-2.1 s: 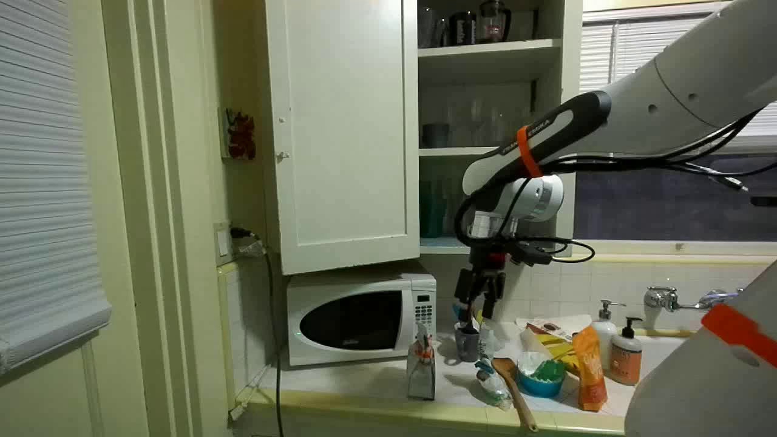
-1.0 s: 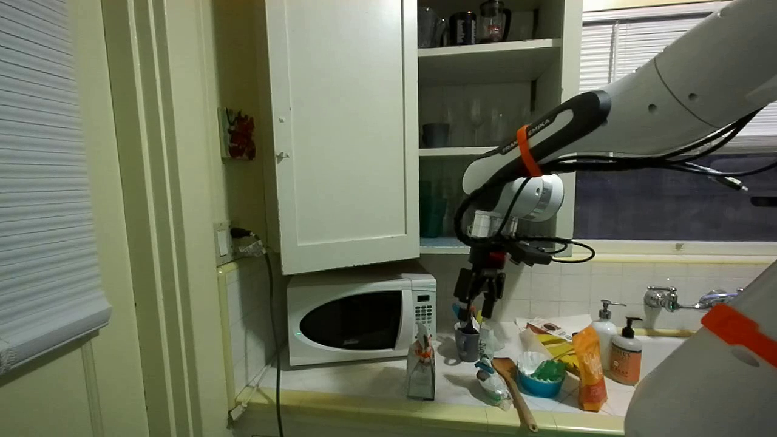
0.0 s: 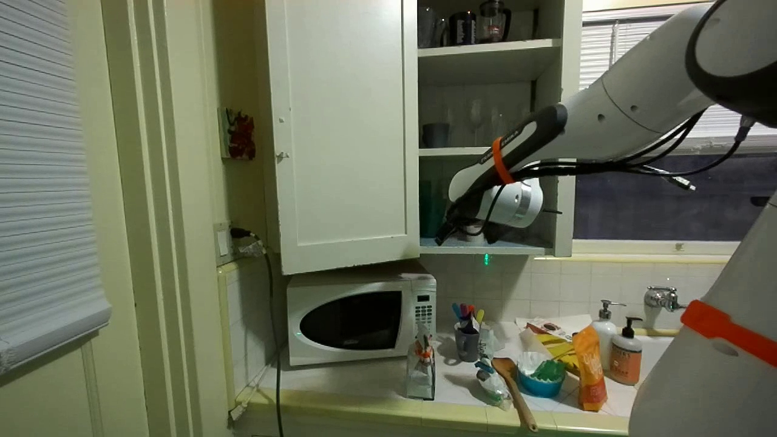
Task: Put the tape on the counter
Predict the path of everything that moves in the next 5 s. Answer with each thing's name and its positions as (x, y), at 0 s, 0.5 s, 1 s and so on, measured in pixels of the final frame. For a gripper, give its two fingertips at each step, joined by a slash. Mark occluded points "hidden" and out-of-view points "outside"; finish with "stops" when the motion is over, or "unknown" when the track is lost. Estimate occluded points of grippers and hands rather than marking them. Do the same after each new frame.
gripper: (457, 230)/(438, 243) (482, 232)/(461, 243) (492, 248)/(468, 256) (508, 232)/(481, 234) (501, 232)/(473, 231) (500, 234)/(472, 233) (497, 233)/(470, 237) (494, 236)/(467, 239) (487, 234)/(461, 236) (485, 236)/(459, 237) (482, 232)/(462, 232)

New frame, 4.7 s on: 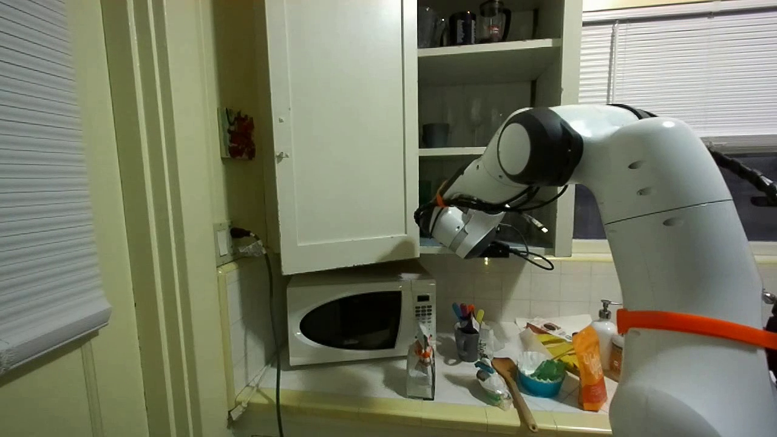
roll of tape: hidden hidden hidden hidden hidden hidden (523, 299) (519, 329) (500, 363) (487, 376) (479, 376)
gripper: (486, 236)/(460, 236) (480, 231)/(464, 231) (488, 231)/(471, 231) (500, 236)/(483, 238) (509, 230)/(495, 232) (514, 265)/(502, 269) (522, 306)/(510, 314) (519, 326)/(511, 339) (485, 354)/(486, 372) (479, 368)/(483, 388) (469, 369)/(473, 390)

